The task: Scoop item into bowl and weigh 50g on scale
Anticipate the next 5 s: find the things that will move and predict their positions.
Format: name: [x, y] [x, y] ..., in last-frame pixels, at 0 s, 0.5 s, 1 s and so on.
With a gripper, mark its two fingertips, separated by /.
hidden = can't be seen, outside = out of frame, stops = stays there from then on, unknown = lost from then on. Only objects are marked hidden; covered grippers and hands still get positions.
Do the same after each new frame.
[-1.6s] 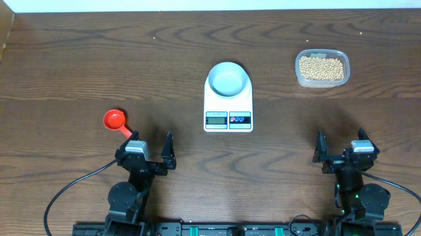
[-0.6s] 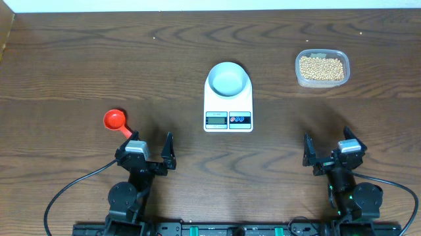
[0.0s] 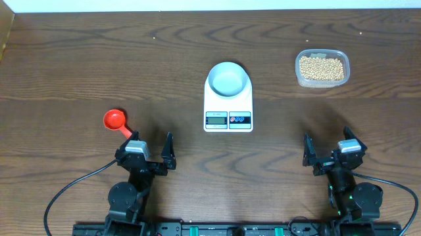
robot's left gripper: [138, 133]/[169, 135] [138, 133]/[169, 135] [138, 133]/[169, 135] [138, 133]/[169, 135] [136, 133]/[168, 135] [139, 133]/[169, 135] [140, 136]/[171, 138] [125, 122]/[160, 118] [123, 119]/[159, 115] [113, 129]/[148, 118] [114, 131]/[147, 117]

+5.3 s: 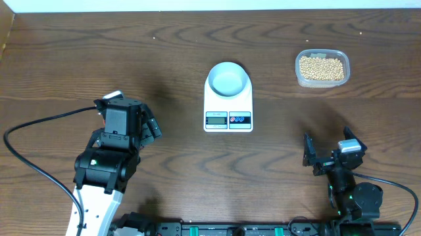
robot's left gripper: [113, 131]/[146, 117] [113, 131]/[146, 117] [113, 132]/[145, 117] [105, 137]/[136, 119] [100, 141]/[128, 120] [111, 139]/[137, 121] [113, 138]/[135, 120] [120, 139]/[141, 125] [123, 140]/[141, 128] [121, 140]/[135, 129] [124, 136]/[131, 131]

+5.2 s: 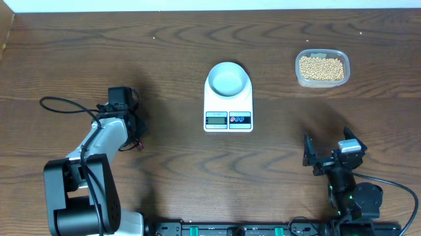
red measuring scoop: [121, 127] [121, 127] [121, 125] [122, 117] [125, 113] [125, 113] [128, 107] [137, 106] [145, 104] [151, 103] [153, 102]
robot's left gripper: [125, 136]/[130, 131] [126, 134]/[129, 133] [127, 135]/[130, 134] [125, 125]/[128, 123] [129, 120]/[131, 117] [129, 122]/[131, 120] [132, 117]/[134, 115] [136, 114]/[139, 112] [152, 108]/[155, 105] [157, 108]/[159, 106] [162, 107]/[164, 104]
robot's right gripper: [306, 135]/[342, 129] [306, 135]/[342, 129] [306, 135]/[342, 129] [306, 135]/[342, 129] [306, 135]/[342, 129] [306, 135]/[342, 129] [306, 135]/[342, 129] [306, 134]/[342, 129] [310, 130]/[326, 135] [301, 135]/[315, 136] [290, 141]/[309, 133]

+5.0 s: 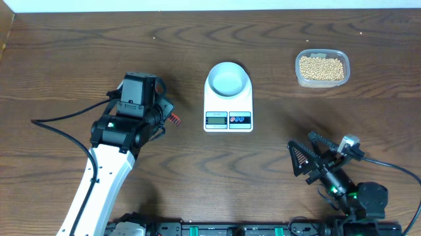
red measuring scoop: [153, 102] [162, 94] [164, 99] [165, 100] [165, 100] [165, 100] [165, 100] [165, 100] [165, 100] [165, 100] [169, 100]
robot's left gripper: [162, 107]/[164, 104] [171, 98]/[172, 95] [175, 105]/[176, 101] [177, 106]/[178, 102] [177, 106]/[178, 102] [177, 105]/[178, 102] [177, 105]/[178, 101] [177, 105]/[178, 101] [177, 105]/[178, 101] [177, 104]/[178, 101] [176, 108]/[183, 88]
robot's right gripper: [290, 141]/[309, 133] [265, 129]/[286, 115] [214, 119]/[235, 100] [191, 110]/[207, 94] [187, 109]/[196, 99] [183, 110]/[192, 102] [181, 109]/[188, 102] [182, 109]/[187, 104] [181, 109]/[186, 104] [183, 106]/[183, 105] [183, 107]/[183, 107]

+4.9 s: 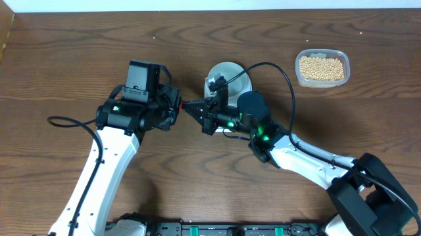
red measuring scoop: [166, 101] [182, 94] [224, 84] [303, 72] [339, 61] [340, 64] [341, 59] [345, 49] hidden hidden hidden
robot's left gripper: [177, 106]/[179, 98] [169, 99]/[186, 79] [149, 104]/[175, 94] [170, 102]/[199, 98] [182, 104]/[212, 104] stops
robot's right gripper: [183, 106]/[183, 106] [201, 96]/[201, 96] [243, 90]/[243, 90] [316, 78]/[316, 78] [344, 69]/[344, 69] [344, 72]/[344, 72] [341, 71]/[341, 71] [339, 45]/[339, 45] [327, 59]/[327, 59] [327, 62]/[327, 62] [323, 66]/[323, 66]

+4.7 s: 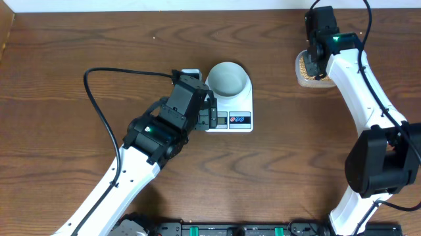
robot's right gripper: [328, 62]/[328, 62] [321, 67]/[321, 67] [321, 67]/[321, 67] [318, 68]/[318, 68] [321, 70]/[321, 70] [322, 70]/[322, 70] [321, 71]/[321, 71] [327, 73]/[327, 73] [330, 75]/[330, 75] [329, 75]/[329, 75] [335, 76]/[335, 76]

